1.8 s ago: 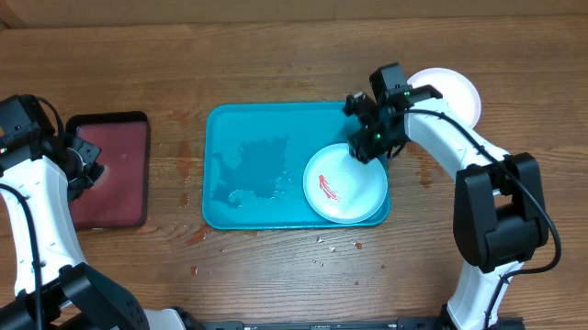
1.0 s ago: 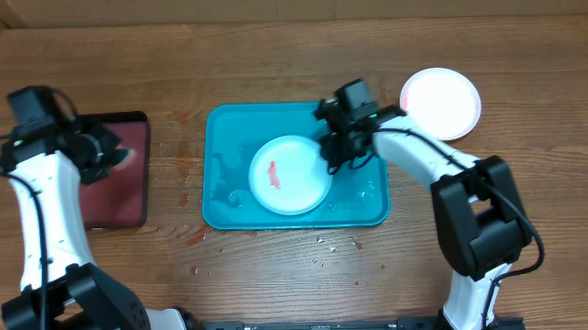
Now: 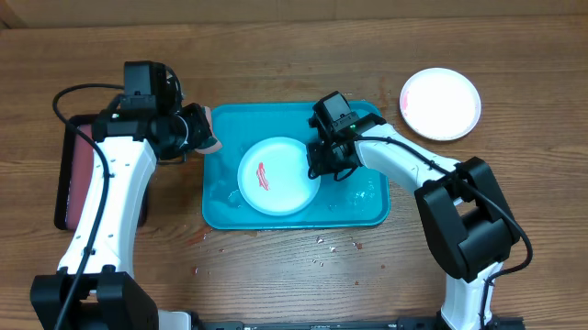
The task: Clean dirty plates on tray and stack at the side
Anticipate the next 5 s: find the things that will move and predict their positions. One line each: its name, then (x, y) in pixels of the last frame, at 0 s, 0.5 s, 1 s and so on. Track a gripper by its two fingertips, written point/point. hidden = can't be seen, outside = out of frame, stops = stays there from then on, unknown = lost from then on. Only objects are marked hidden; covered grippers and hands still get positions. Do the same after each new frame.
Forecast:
light blue plate: (279, 176) (272, 163) (270, 161) (269, 161) (269, 161) (269, 162) (269, 163) (273, 163) (268, 147) (275, 134) (288, 119)
green and pink sponge: (208, 131) (250, 144) (272, 149) (270, 154) (261, 148) (266, 148) (236, 140) (160, 124) (114, 147) (112, 169) (117, 173)
robot's left gripper: (204, 132)/(204, 132) (250, 143)/(250, 143) (273, 150)/(274, 150) (277, 156)/(277, 156) (230, 150)/(230, 150) (279, 145)/(280, 145) (228, 147)/(228, 147) (158, 119)/(158, 119) (86, 152)/(86, 152) (101, 166)/(107, 158) (90, 165)/(117, 131)
robot's right gripper: (317, 165)/(317, 165) (308, 154)/(315, 154) (310, 156)/(310, 156) (310, 156)/(310, 156) (311, 156)/(311, 156) (311, 156)/(311, 156) (310, 157)/(310, 157) (311, 158)/(311, 158) (306, 127)/(306, 127) (318, 122)/(318, 122) (302, 96)/(302, 96)

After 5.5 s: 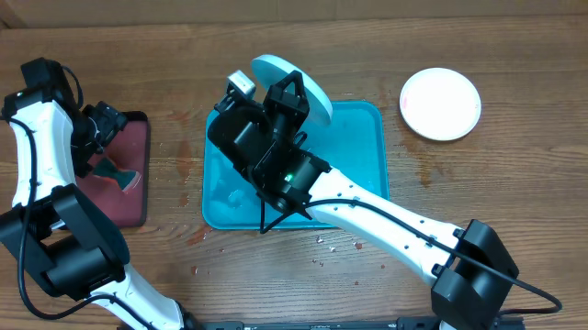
light blue plate: (292, 90) (338, 99) (466, 84) (453, 105) (447, 104) (442, 103) stops
robot's right gripper: (304, 78)/(304, 78) (388, 79)/(388, 79) (506, 108)/(506, 109) (476, 102)/(483, 108) (483, 108)/(487, 111) (496, 118)/(496, 118) (476, 111)/(476, 111) (444, 147)/(462, 153) (412, 187)/(462, 198) (412, 168)/(460, 178) (419, 180)/(464, 179)

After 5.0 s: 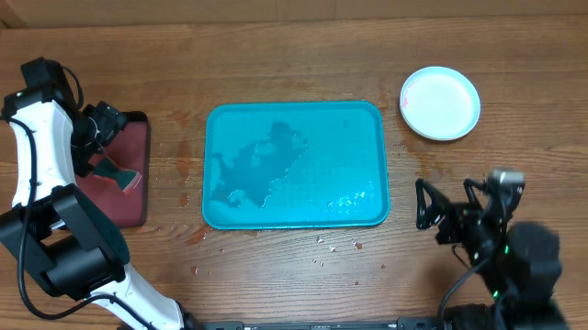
robot's left gripper: (94, 166)/(122, 130) (94, 166)/(122, 130) (94, 166)/(122, 130) (94, 166)/(122, 130) (94, 166)/(122, 130) (94, 166)/(122, 130) (91, 158)/(120, 120) (119, 162)/(163, 140) (142, 195)/(184, 180) (152, 202)/(196, 192) (153, 196)/(202, 192)
robot's right gripper: (419, 182)/(464, 181) (418, 189)/(462, 185) (427, 183)/(470, 182) (431, 182)/(476, 184) stops

